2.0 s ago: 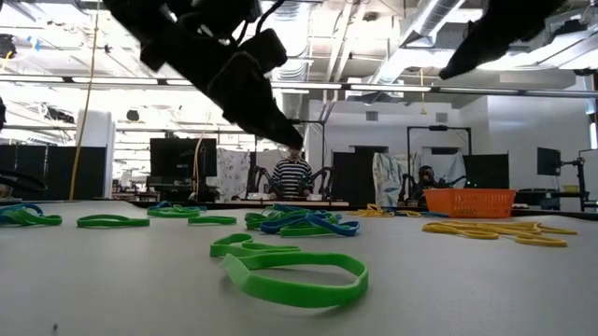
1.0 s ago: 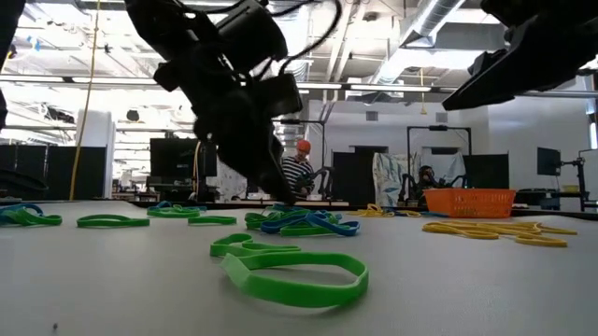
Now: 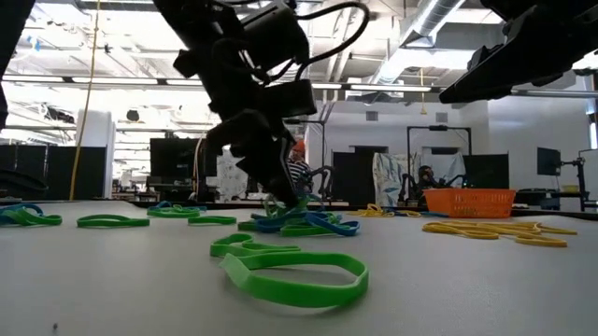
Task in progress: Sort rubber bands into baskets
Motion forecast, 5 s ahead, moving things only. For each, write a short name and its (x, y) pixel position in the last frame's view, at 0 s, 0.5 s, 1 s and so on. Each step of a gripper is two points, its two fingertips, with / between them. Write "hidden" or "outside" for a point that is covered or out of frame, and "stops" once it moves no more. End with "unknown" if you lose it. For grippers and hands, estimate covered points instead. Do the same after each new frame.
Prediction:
blue rubber band: (303, 203) (314, 184) (326, 166) (344, 138) (367, 105) (388, 105) (443, 119) hidden hidden hidden hidden
robot's left gripper: (294, 204)/(294, 204) (293, 198)/(293, 198) (313, 175)/(313, 175) (349, 134)/(349, 133) (366, 99)/(366, 99) (368, 95)/(368, 95) (373, 111)/(359, 104) (345, 145)/(331, 144) (331, 171)/(321, 172) (333, 169)/(324, 170) (326, 169)/(322, 174)
robot's right gripper: (457, 90)/(441, 100) (454, 93)/(439, 104) (397, 149)/(392, 150) (394, 124)/(387, 127) (381, 120)/(375, 121) (383, 117)/(383, 117) (486, 120)/(486, 120) outside outside outside outside

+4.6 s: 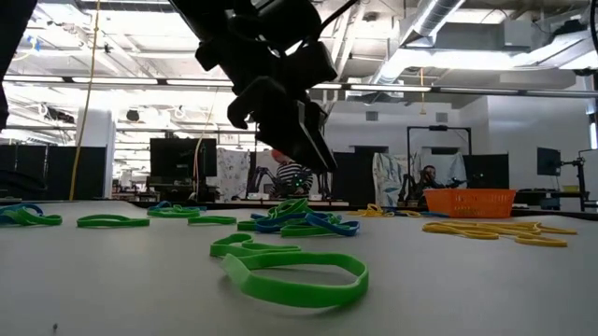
blue rubber band: (270, 217) (270, 217) (270, 217) (270, 217) (274, 213) (295, 196) (315, 179) (344, 140) (368, 96) (361, 99) hidden
long yellow rubber band: hidden hidden hidden hidden hidden hidden (292, 193) (331, 180) (377, 166) (363, 172) (358, 189)
robot's left gripper: (333, 169)/(323, 171) (319, 173)/(317, 176) (283, 187)/(281, 185) (268, 205)/(261, 206) (266, 221)/(261, 223) (266, 215)/(266, 215) (286, 192)/(286, 192) (345, 124)/(345, 124) (357, 100)/(357, 100) (348, 106)/(347, 105) (348, 104)/(348, 104)
robot's right gripper: outside outside outside (560, 84)/(529, 102) (534, 93)/(509, 108) (531, 92)/(507, 108) (506, 88)/(490, 99) (467, 45)/(448, 59) (421, 88)/(407, 83) (390, 102)/(382, 90) (385, 97)/(384, 97)

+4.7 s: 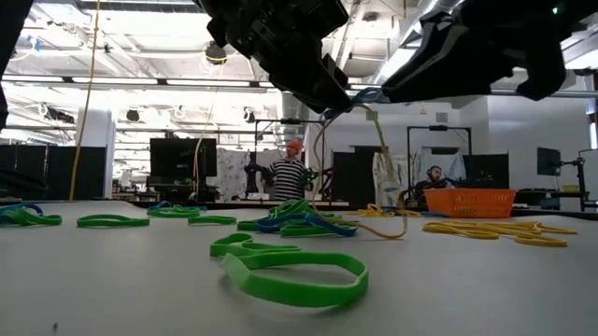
long yellow rubber band: (361, 172) (356, 201) (351, 231) stops
robot's left gripper: (347, 105)/(347, 105) (350, 101)/(349, 100) (377, 85)/(365, 76) (358, 115)/(346, 110) (333, 146)/(323, 145) (313, 177)/(303, 177) (295, 189)/(287, 189) (243, 206)/(234, 205) (218, 229)/(209, 229) (223, 207)/(223, 207) (155, 131)/(155, 131)
robot's right gripper: (388, 99)/(382, 93) (390, 94)/(390, 94) (533, 44)/(532, 44) outside outside outside outside outside outside outside outside/(572, 94)

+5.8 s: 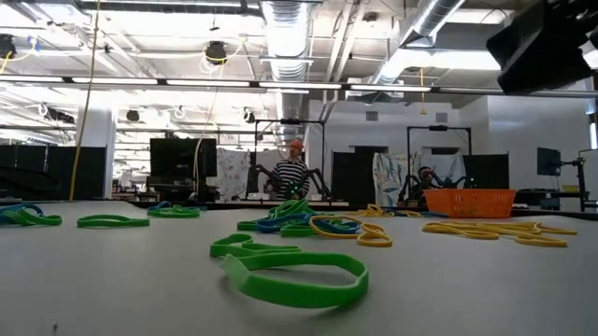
green rubber band: hidden hidden (230, 73) (338, 94) (380, 123) (405, 146) (389, 147) (350, 124) (324, 94) (321, 91) (322, 87)
robot's left gripper: outside outside (268, 78)/(268, 78) (346, 68)/(346, 68) (392, 112)/(392, 112) (411, 133)/(411, 133) (393, 138)/(393, 138) (346, 107)/(346, 107) (331, 77)/(331, 77) (325, 72)/(325, 72) (321, 72)/(321, 72)
robot's right gripper: (595, 45)/(500, 89) (566, 28)/(482, 75) outside outside outside outside (501, 153)/(498, 153) (407, 129)/(418, 123) (361, 116)/(367, 112) (336, 94)/(342, 95) (339, 97)/(342, 97)

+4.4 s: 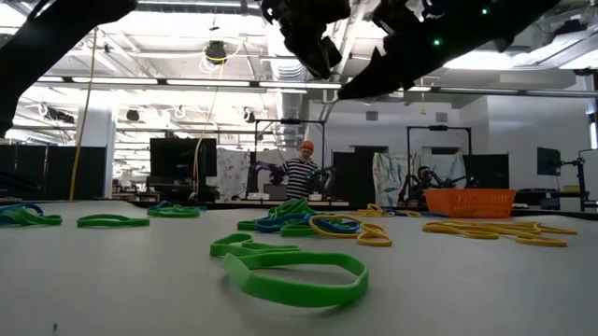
green rubber band: (321, 91) (321, 87) (323, 89) (323, 87) (327, 86) (334, 95) (346, 104) (360, 96) (364, 98) stops
robot's left gripper: (324, 73)/(324, 73) (322, 70)/(322, 70) (321, 71)/(321, 71) (324, 66)/(324, 66) (325, 65)/(325, 65) (321, 50)/(318, 46) (304, 37)/(301, 33) outside outside outside outside
robot's right gripper: (338, 97)/(343, 98) (336, 91)/(339, 92) (341, 100)/(343, 100) (335, 88)/(338, 88) (337, 89)/(337, 89) (339, 95)/(340, 95) (343, 100)/(343, 100) (354, 90)/(354, 90) (357, 92)/(357, 92) stops

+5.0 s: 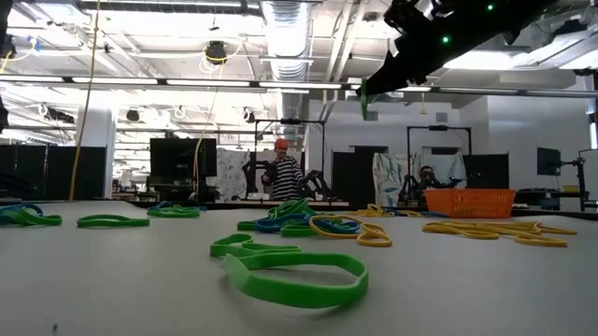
green rubber band: (364, 100) (364, 101) (365, 105) (406, 144) hidden hidden hidden hidden hidden hidden hidden
robot's left gripper: outside outside outside (239, 60)/(237, 58) (231, 77)/(228, 75) (229, 82)/(226, 80) (230, 80)/(227, 78) (227, 86)/(224, 83) (212, 108)/(209, 106) (193, 150)/(192, 150) (183, 206)/(182, 208)
robot's right gripper: (357, 94)/(357, 94) (358, 95)/(358, 95) (360, 101)/(360, 101) (402, 140)/(402, 140) (439, 166)/(440, 166) (460, 185)/(461, 184) (459, 187)/(464, 185) (440, 169)/(458, 167) (384, 131)/(385, 144) (307, 136)/(307, 148) (295, 120)/(293, 137)

